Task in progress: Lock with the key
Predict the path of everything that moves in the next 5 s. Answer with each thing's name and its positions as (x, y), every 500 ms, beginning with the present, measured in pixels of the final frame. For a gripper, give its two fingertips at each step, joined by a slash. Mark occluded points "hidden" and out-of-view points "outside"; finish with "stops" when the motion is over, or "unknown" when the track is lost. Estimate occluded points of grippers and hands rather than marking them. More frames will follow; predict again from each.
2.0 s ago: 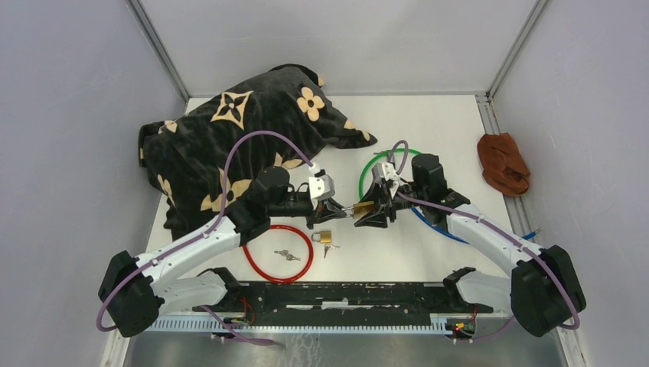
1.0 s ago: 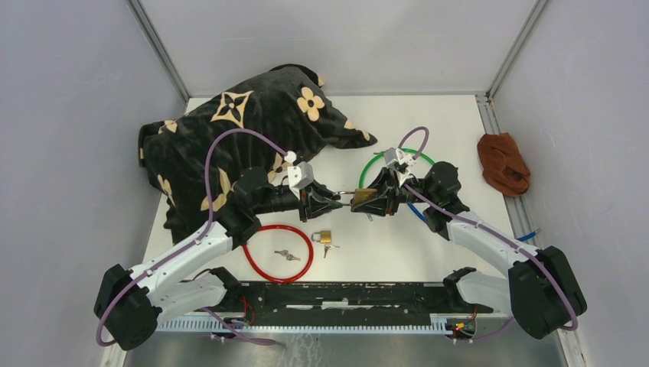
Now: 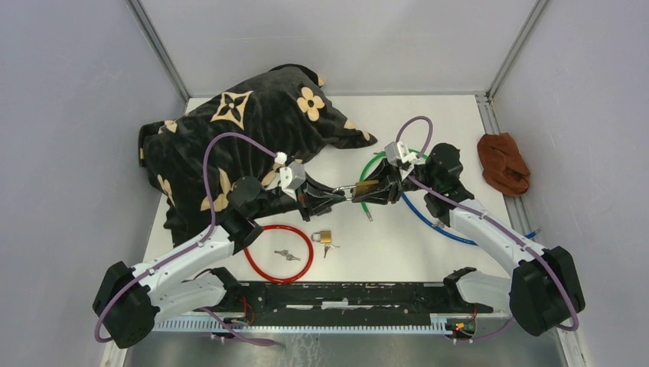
large brass padlock: (360, 190) (358, 180) (356, 170) (355, 161) (353, 154) (351, 152) (351, 172) (350, 186) (351, 185) (353, 184) (357, 171)
robot's left gripper: (347, 197)/(347, 197) (349, 189)/(349, 189) (347, 176)/(347, 176) (344, 165)/(344, 165) (344, 160)/(344, 160) (342, 157)/(342, 157) (343, 174)/(343, 174) (353, 190)/(353, 190) (351, 187)/(351, 187) (353, 183)/(353, 183) (363, 168)/(363, 169)
robot's right gripper: (351, 198)/(350, 192) (350, 189)/(348, 183) (345, 177)/(344, 170) (340, 169)/(339, 162) (338, 164)/(337, 157) (335, 162)/(334, 155) (341, 180)/(339, 173) (336, 203)/(334, 196) (336, 200)/(335, 193) (338, 196)/(338, 190) (345, 181)/(344, 173)

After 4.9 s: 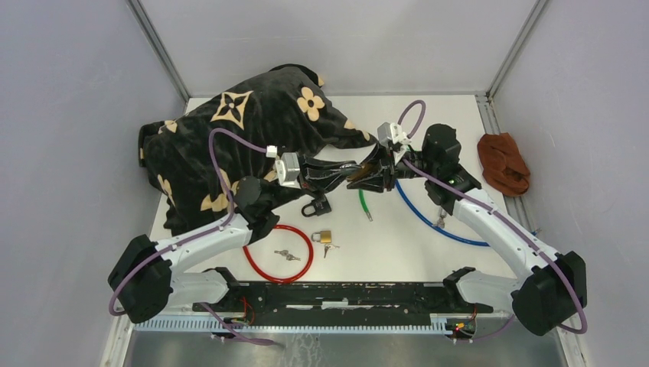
large brass padlock: (357, 171) (359, 169) (352, 200) (350, 207) (348, 212) (348, 210) (348, 204) (348, 198) (348, 194) stops
robot's left gripper: (361, 171)/(361, 171) (365, 168)/(365, 168) (354, 196)/(354, 196) (341, 204)/(345, 219) (334, 199)/(338, 216) (339, 206)/(341, 215) (339, 207)/(339, 208) (336, 200)/(336, 201) (338, 199)/(338, 199) (340, 202)/(340, 202) (342, 196)/(342, 196)
robot's right gripper: (344, 183)/(343, 176) (348, 180)/(347, 172) (350, 210)/(350, 203) (352, 209)/(352, 204) (348, 220)/(348, 214) (346, 219)/(346, 213) (345, 215)/(345, 204) (351, 213)/(353, 185) (345, 207)/(345, 191) (342, 201)/(342, 196) (340, 196)/(339, 191)

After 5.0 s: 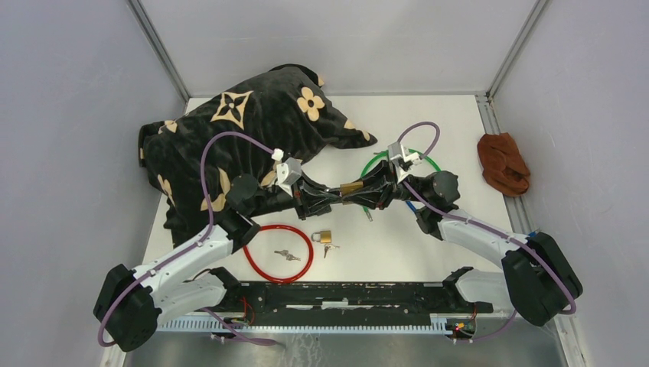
large brass padlock: (346, 191) (348, 190) (352, 189) (354, 188) (355, 188) (356, 187) (361, 182) (362, 176) (362, 170) (359, 167) (353, 178)
robot's left gripper: (342, 195)/(342, 196) (345, 196)/(345, 197) (348, 196)/(348, 196) (346, 194)/(347, 202) (330, 177)/(334, 190) (335, 189)/(335, 189) (342, 185)/(342, 185) (346, 175)/(346, 175) (348, 172)/(348, 172) (347, 170)/(347, 170) (348, 183)/(349, 184)
robot's right gripper: (340, 196)/(339, 191) (338, 195)/(338, 189) (344, 194)/(343, 188) (349, 192)/(348, 187) (349, 189)/(349, 184) (350, 187)/(349, 182) (353, 184)/(353, 178) (352, 176)/(353, 171) (350, 172)/(351, 167) (347, 169)/(348, 164) (343, 184)/(343, 178)

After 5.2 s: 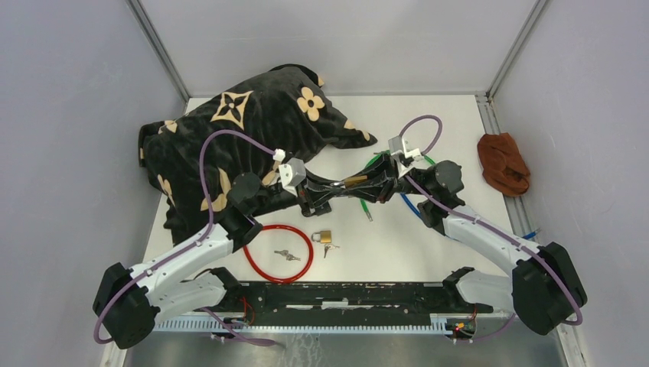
large brass padlock: (350, 183) (339, 196) (334, 201) (334, 205) (335, 216) (355, 241) (362, 243) (360, 248) stops
silver padlock keys: hidden (359, 196) (354, 201) (359, 203) (379, 210) (380, 258) (381, 264) stops
blue cable lock: (447, 215) (447, 215) (447, 215) (447, 215) (447, 215) (447, 215) (447, 215) (447, 215) (447, 215) (446, 214) (428, 209)
robot's left gripper: (345, 188)/(345, 188) (327, 201)/(327, 201) (326, 204)/(326, 204) (324, 202)/(324, 203) (318, 206)/(319, 206) (353, 238)/(353, 238) (357, 240)/(356, 240) (362, 247)/(347, 269) (343, 218)/(335, 246) (317, 201)/(327, 231) (318, 200)/(330, 227)
robot's right gripper: (342, 187)/(341, 181) (357, 190)/(358, 171) (350, 204)/(350, 194) (357, 194)/(357, 194) (382, 198)/(382, 198) (378, 255)/(378, 255) (379, 255)/(379, 255) (385, 238)/(392, 235) (394, 193)/(412, 187) (398, 200)/(405, 197) (387, 191)/(387, 191)

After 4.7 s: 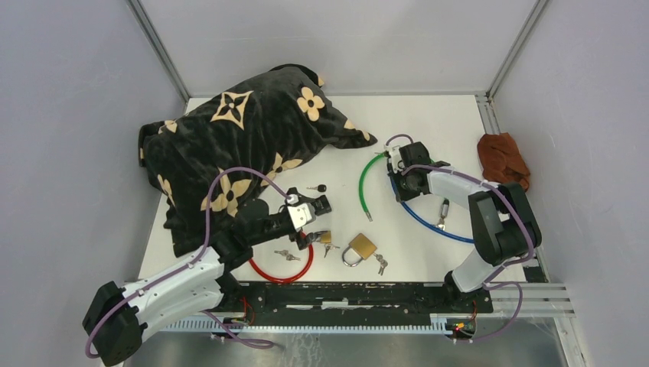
blue cable lock: (444, 213) (414, 206) (400, 201) (394, 189) (381, 194) (371, 210) (370, 211) (369, 201) (359, 188) (348, 174) (341, 167)
green cable lock: (404, 182) (389, 186) stops
robot's left gripper: (316, 201)/(327, 230) (325, 199)/(338, 223) (355, 203)/(370, 222) (369, 184)/(377, 191) (356, 194)/(357, 196) (345, 213)/(345, 216) (343, 215)/(343, 218) (342, 198)/(344, 212) (319, 199)/(325, 214) (307, 194)/(317, 212) (294, 193)/(303, 208)
robot's right gripper: (400, 198)/(400, 198) (376, 182)/(376, 182) (361, 180)/(361, 180) (361, 169)/(361, 169) (382, 161)/(396, 145) (371, 194)/(376, 172) (374, 208)/(377, 193) (379, 187)/(379, 185) (384, 167)/(385, 164) (382, 155)/(382, 152) (382, 152)/(382, 149)

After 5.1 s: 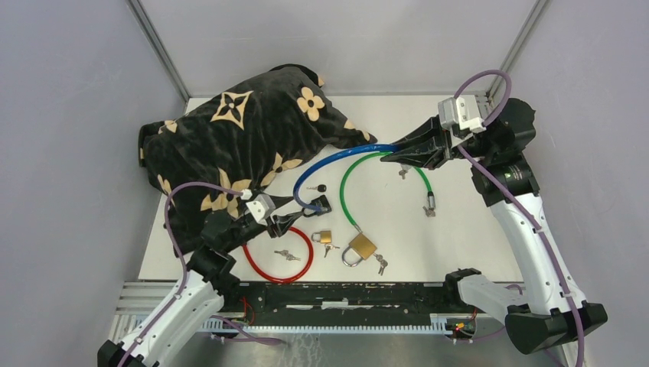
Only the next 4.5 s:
blue cable lock: (342, 169) (339, 180) (342, 169) (342, 170) (340, 167) (331, 158) (320, 148) (309, 139) (312, 141) (315, 144)
robot's left gripper: (293, 197)/(302, 210) (305, 211)/(310, 229) (307, 216)/(311, 238) (304, 203)/(311, 220) (315, 216)/(317, 220) (311, 165)/(312, 167) (315, 171)/(316, 174) (310, 169)/(311, 172) (310, 172)/(311, 175) (316, 175)/(317, 177)
robot's right gripper: (383, 153)/(382, 149) (383, 152)/(383, 149) (384, 146)/(384, 143) (384, 146)/(384, 143) (384, 146)/(384, 142) (362, 153)/(362, 150) (341, 151)/(340, 149) (343, 149)/(343, 146) (350, 147)/(350, 144) (350, 148)/(349, 145)

